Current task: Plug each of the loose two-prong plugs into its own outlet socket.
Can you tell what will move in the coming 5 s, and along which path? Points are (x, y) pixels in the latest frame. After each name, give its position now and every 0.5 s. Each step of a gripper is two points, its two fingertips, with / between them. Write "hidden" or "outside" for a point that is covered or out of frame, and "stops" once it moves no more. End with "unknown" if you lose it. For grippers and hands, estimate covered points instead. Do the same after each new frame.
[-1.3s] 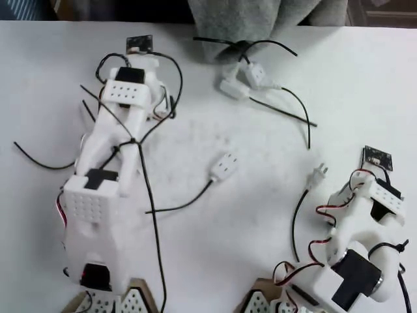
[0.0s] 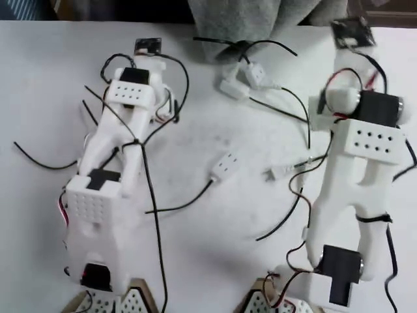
white two-prong plug with black cord: (304, 173) (306, 174) (308, 174) (310, 174) (311, 174) (311, 174) (311, 173) (314, 173) (317, 165) (319, 157) (313, 148)
right gripper: (308, 145)/(334, 151) (306, 155)/(329, 161) (303, 165)/(325, 171) (300, 175)/(321, 181) (301, 175)/(321, 179) (301, 173)/(321, 176) (301, 170)/(320, 174) (305, 172)/(323, 176) (308, 164)/(325, 168) (310, 156)/(327, 159) (305, 147)/(322, 149)

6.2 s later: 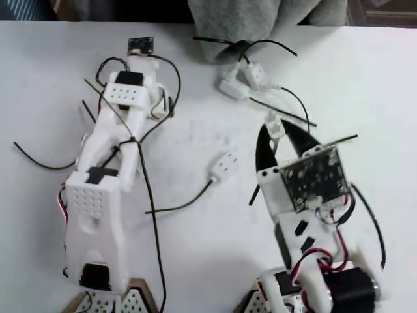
white two-prong plug with black cord: (274, 127) (263, 137) (252, 147) (253, 147) (231, 159) (231, 159) (238, 166) (237, 162) (243, 158) (241, 157) (238, 157)
left gripper: (149, 119)/(169, 119) (167, 115)/(189, 117) (186, 111)/(208, 115) (169, 112)/(198, 115) (195, 97)/(227, 102) (220, 133)/(250, 150) (222, 135)/(242, 145) (215, 125)/(234, 132) (212, 123)/(231, 130) (207, 121)/(226, 128) (205, 120)/(224, 127)
right gripper: (265, 123)/(281, 119) (255, 133)/(269, 129) (245, 143)/(257, 139) (245, 143)/(258, 139) (223, 156)/(235, 151) (223, 156)/(235, 151) (228, 161)/(241, 155) (229, 161)/(241, 156) (236, 156)/(248, 153) (234, 156)/(247, 152) (231, 158)/(243, 152)

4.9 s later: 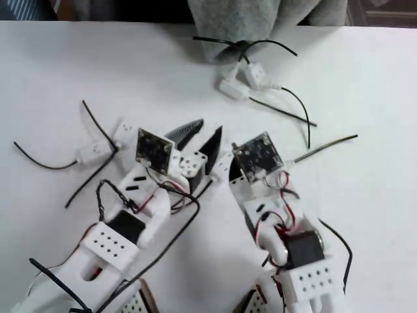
white two-prong plug with black cord: (239, 156) (231, 164) (238, 164) (244, 156) (256, 141) (250, 136) (240, 144) (233, 155) (234, 158) (235, 162) (233, 163)
left gripper: (203, 119)/(222, 126) (214, 125)/(232, 132) (224, 128)/(242, 136) (218, 130)/(236, 137) (192, 118)/(210, 124) (151, 112)/(169, 113) (142, 115)/(160, 115) stops
right gripper: (233, 156)/(246, 151) (223, 163)/(235, 156) (229, 163)/(241, 156) (236, 155)/(248, 149) (249, 139)/(262, 135) (243, 137)/(256, 132) (233, 146)/(247, 141) (227, 156)/(240, 152) (227, 160)/(241, 155) (228, 164)/(242, 160) (226, 164)/(241, 160)

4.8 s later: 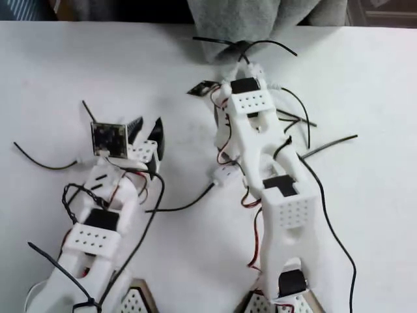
white two-prong plug with black cord: (235, 165) (232, 161) (235, 160) (235, 160) (235, 160) (235, 160) (235, 144) (236, 134) (233, 133) (228, 130) (229, 130)
left gripper: (142, 117)/(160, 117) (142, 117)/(160, 117) (143, 118)/(163, 119) (158, 127)/(180, 131) (206, 155)/(222, 166) (220, 164)/(235, 177) (222, 159)/(237, 175) (222, 155)/(238, 172) (220, 157)/(236, 175) (217, 160)/(232, 180) (219, 159)/(229, 171)
right gripper: (229, 166)/(242, 162) (224, 157)/(239, 153) (229, 132)/(248, 128) (264, 123)/(286, 119) (296, 149)/(315, 147) (291, 165)/(309, 166) (287, 169)/(304, 169) stops

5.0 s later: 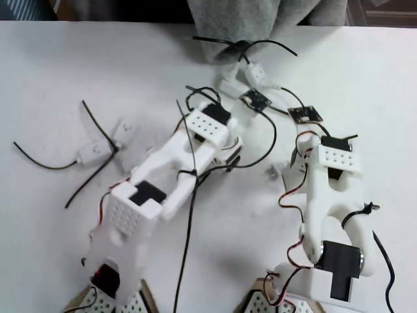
white two-prong plug with black cord: (229, 130) (219, 89) (209, 88) (206, 95) stops
left gripper: (219, 159)/(229, 171) (204, 106)/(217, 115) (192, 100)/(206, 110) (171, 98)/(188, 108) (117, 100)/(136, 103) (77, 123)/(93, 125) (78, 141)/(91, 151) (81, 142)/(93, 156) (86, 142)/(97, 161) (93, 147)/(102, 177) (87, 140)/(93, 158)

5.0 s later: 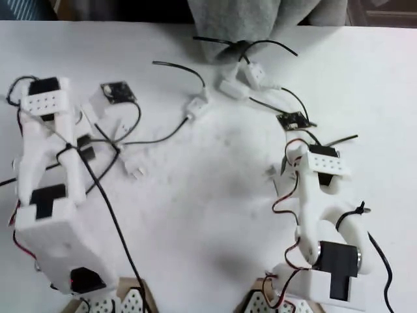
white outlet socket with black cord: (87, 149) (136, 161) (186, 172) (192, 177) (201, 183) (205, 185) stops
white two-prong plug with black cord: (281, 168) (281, 168) (281, 168) (281, 168) (281, 168) (281, 168) (281, 168) (281, 168) (284, 174) (283, 180) (270, 174)
left gripper: (87, 140)/(93, 158) (132, 153)/(144, 168) (177, 167)/(195, 177) (183, 171)/(201, 181) (190, 176)/(212, 187) (174, 161)/(195, 169) (145, 147)/(166, 150) (135, 144)/(156, 145) stops
right gripper: (281, 175)/(298, 176) (281, 176)/(298, 176) (281, 176)/(298, 177) (281, 177)/(298, 177) (281, 177)/(298, 177) (289, 171)/(306, 172) (297, 155)/(316, 157) (277, 157)/(297, 159) (276, 167)/(294, 172) (280, 174)/(295, 180) (266, 168)/(281, 174)

